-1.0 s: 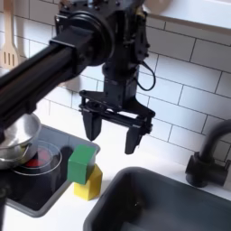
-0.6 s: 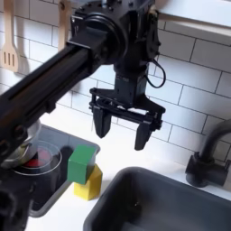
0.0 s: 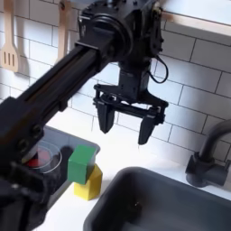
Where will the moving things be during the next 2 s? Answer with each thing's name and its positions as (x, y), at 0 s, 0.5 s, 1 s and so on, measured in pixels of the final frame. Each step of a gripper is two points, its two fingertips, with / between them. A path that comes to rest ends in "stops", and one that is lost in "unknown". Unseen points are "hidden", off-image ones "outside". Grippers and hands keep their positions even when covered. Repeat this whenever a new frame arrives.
gripper: (114, 127)/(144, 136) (113, 127)/(143, 135) (95, 144)/(126, 155) (76, 152)/(111, 165) (30, 186)/(71, 205)

